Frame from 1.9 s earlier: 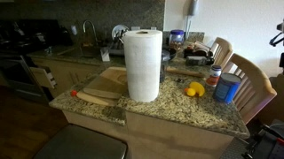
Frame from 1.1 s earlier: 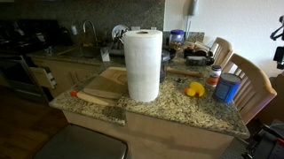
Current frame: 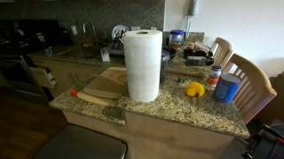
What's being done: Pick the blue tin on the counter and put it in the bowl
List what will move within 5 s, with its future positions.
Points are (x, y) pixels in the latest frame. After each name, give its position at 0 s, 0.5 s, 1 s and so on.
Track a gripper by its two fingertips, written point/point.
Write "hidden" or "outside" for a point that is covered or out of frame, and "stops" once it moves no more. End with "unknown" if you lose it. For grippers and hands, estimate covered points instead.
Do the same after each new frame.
gripper: outside outside (279, 61)/outside (271, 68)/outside (258, 76)/(272, 89) (239, 68)/(246, 83) (232, 64)/(235, 78) (231, 64)/(233, 78) (228, 72)/(232, 84) (227, 72)/(231, 85) (227, 71)/(230, 83)

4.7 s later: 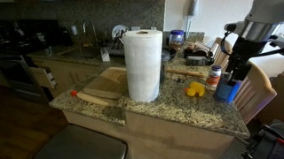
blue tin: (228, 87) (228, 87) (228, 87) (228, 87) (228, 87) (228, 87) (227, 87) (227, 86) (226, 82) (238, 37) (228, 4)
gripper: (227, 72)/(230, 84) (229, 67)/(229, 80) (230, 69)/(230, 82) (230, 69)/(230, 82) (229, 71)/(229, 84) (229, 79)/(228, 91) (229, 79)/(228, 91) (228, 80)/(227, 90) (226, 76)/(227, 86) (240, 30)/(245, 43) outside

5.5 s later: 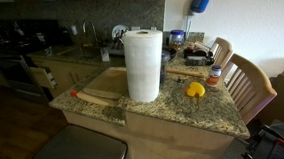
blue tin: (201, 0) (193, 8) (191, 15) (183, 18) (175, 21) (175, 23) (167, 29) (167, 42) (175, 42) (178, 30) (177, 11)
gripper: outside (198, 4)/(198, 12) (193, 9)/(190, 15) (183, 12)/(179, 18) (178, 15)/(173, 20) (178, 17)/(172, 23) (170, 24)/(164, 29) (169, 38)/(163, 43) (177, 37)/(171, 44) (182, 32)/(175, 39) (179, 0)/(172, 7)

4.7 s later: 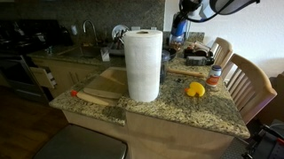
blue tin: (178, 25) (176, 7) (174, 5) (172, 6) (173, 11) (172, 16) (169, 22) (167, 28) (167, 34) (169, 39) (167, 36)
gripper: (181, 20)/(175, 28) outside/(173, 5) outside/(169, 2) outside/(167, 4) (176, 4)/(170, 9) (174, 9)/(167, 14) (170, 22)/(164, 27) (168, 25)/(163, 30) (169, 29)/(163, 34) (170, 34)/(164, 39) (168, 30)/(163, 35)

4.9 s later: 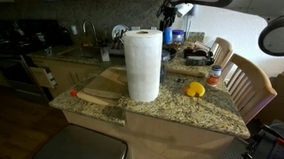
blue tin: (167, 36) (166, 36) (165, 31) (164, 26) (164, 25) (164, 27) (166, 33) (168, 39) (168, 40) (169, 42) (170, 43)
gripper: (168, 30)/(163, 35) (167, 30)/(161, 35) (166, 34)/(161, 37) (165, 20)/(160, 24) (165, 18)/(160, 23) (165, 20)/(159, 25) (168, 26)/(162, 31) (169, 34)/(163, 38) (169, 35)/(163, 39) (170, 37)/(165, 42) (171, 38)/(166, 42)

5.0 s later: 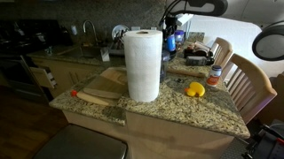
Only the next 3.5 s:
blue tin: (170, 43) (170, 47) (170, 50) (170, 52) stops
gripper: (171, 38)/(166, 42) (171, 38)/(166, 43) (171, 45)/(166, 50) (172, 49)/(166, 53) (172, 49)/(166, 53) (173, 50)/(167, 56) (173, 51)/(167, 56) (170, 41)/(162, 46)

